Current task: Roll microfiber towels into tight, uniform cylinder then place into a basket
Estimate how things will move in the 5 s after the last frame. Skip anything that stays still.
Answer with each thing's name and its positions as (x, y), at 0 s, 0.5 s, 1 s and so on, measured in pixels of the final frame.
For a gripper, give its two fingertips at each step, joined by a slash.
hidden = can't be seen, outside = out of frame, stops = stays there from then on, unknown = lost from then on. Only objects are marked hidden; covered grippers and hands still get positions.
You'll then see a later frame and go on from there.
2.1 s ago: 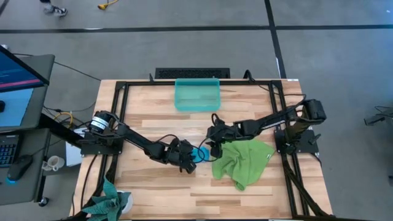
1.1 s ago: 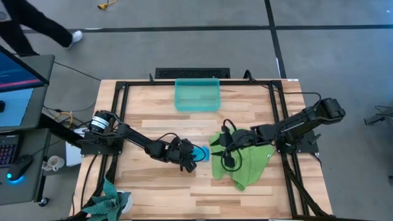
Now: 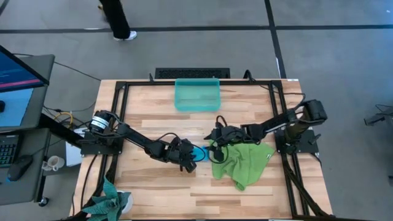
robot's left gripper: (192, 152)/(194, 156) (192, 152)/(194, 156) (193, 151)/(195, 155) (184, 145)/(186, 149) (177, 136)/(179, 141) (180, 140)/(184, 147) (182, 142)/(186, 148) (176, 137)/(179, 144) (184, 146)/(188, 153) (183, 148)/(187, 155) (189, 150)/(190, 153)
robot's right gripper: (203, 149)/(204, 139) (200, 156)/(200, 147) (203, 157)/(203, 152) stops

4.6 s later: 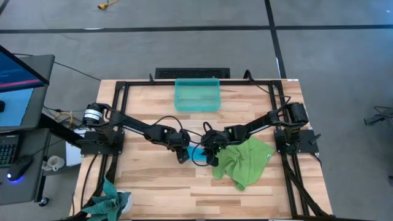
blue microfiber towel: (195, 153) (196, 146) (197, 140) (198, 129) (198, 104) (198, 90) (197, 88) (197, 88) (198, 87) (200, 88) (201, 89)
robot's left gripper: (183, 148)/(187, 155) (189, 151)/(189, 152) (187, 145)/(187, 145) (189, 128)/(189, 129) (186, 103)/(187, 104) (187, 85)/(188, 86) (186, 86)/(187, 86) (186, 86)/(187, 87) (184, 81)/(187, 84) (184, 78)/(187, 82) (187, 85)/(190, 89)
robot's right gripper: (204, 155)/(204, 154) (203, 154)/(203, 153) (203, 149)/(203, 148) (203, 128)/(203, 127) (202, 102)/(202, 101) (204, 87)/(205, 87) (204, 87)/(205, 87) (204, 88)/(205, 87) (207, 88)/(208, 87) (208, 90)/(210, 85) (212, 87)/(215, 80)

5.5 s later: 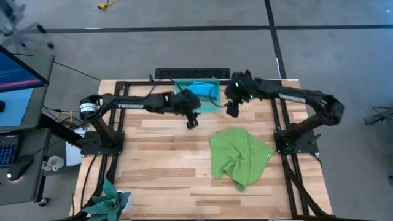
green microfiber towel: (241, 158) (241, 158) (241, 158) (233, 158) (206, 157) stops
robot's left gripper: (199, 108)/(201, 113) (216, 138)/(216, 143) (217, 149)/(217, 154) (199, 151)/(200, 156) (173, 149)/(174, 152) (177, 146)/(178, 149) (172, 139)/(173, 142) (185, 145)/(185, 148) (185, 145)/(186, 149) (184, 138)/(185, 141) (178, 137)/(181, 143)
robot's right gripper: (224, 105)/(226, 98) (226, 121)/(227, 115) (227, 129)/(228, 123) (229, 129)/(230, 123) (229, 129)/(230, 123) (229, 129)/(230, 123) (231, 129)/(232, 124) (231, 129)/(232, 124) (231, 129)/(232, 124) (236, 141)/(238, 136) (243, 142)/(246, 138)

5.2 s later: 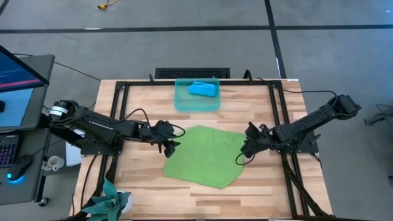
robot's left gripper: (178, 137)/(181, 143) (178, 137)/(181, 143) (176, 137)/(179, 143) (172, 134)/(176, 141) (168, 129)/(172, 134) (171, 132)/(176, 136) (174, 136)/(178, 140) (185, 148)/(185, 149) (183, 142)/(183, 142) (174, 136)/(178, 140) (173, 137)/(178, 141)
robot's right gripper: (244, 142)/(246, 138) (243, 132)/(247, 129) (243, 134)/(246, 131) (241, 138)/(244, 135) stops

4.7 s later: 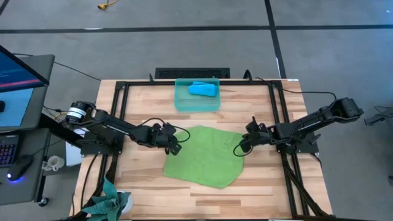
robot's left gripper: (173, 135)/(178, 140) (175, 136)/(180, 141) (185, 141)/(185, 141) (193, 152)/(193, 152) (182, 167)/(182, 167) (186, 162)/(186, 165) (191, 158)/(190, 164) (181, 151)/(181, 158) (194, 172)/(194, 178) (195, 181)/(195, 188) (194, 180)/(194, 186)

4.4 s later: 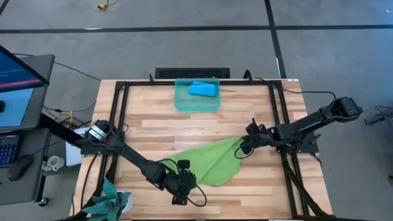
green microfiber towel: (206, 162) (206, 162) (206, 162) (206, 162) (206, 162) (206, 164) (204, 167) (203, 169) (205, 169) (208, 163) (207, 146)
robot's left gripper: (195, 180)/(195, 187) (193, 179)/(193, 185) (196, 180)/(196, 187) (197, 180)/(196, 186) (197, 181)/(197, 183) (198, 182)/(198, 182) (192, 169)/(192, 169) (181, 152)/(181, 152) (186, 153)/(186, 153) (184, 148)/(184, 148) (166, 128)/(166, 128)
robot's right gripper: (243, 139)/(243, 139) (243, 140)/(243, 139) (243, 140)/(243, 139) (243, 140)/(243, 139) (243, 140)/(243, 139) (242, 140)/(242, 140) (236, 149)/(236, 149) (234, 152)/(234, 152) (237, 154)/(237, 154) (245, 158)/(245, 158) (246, 137)/(246, 137)

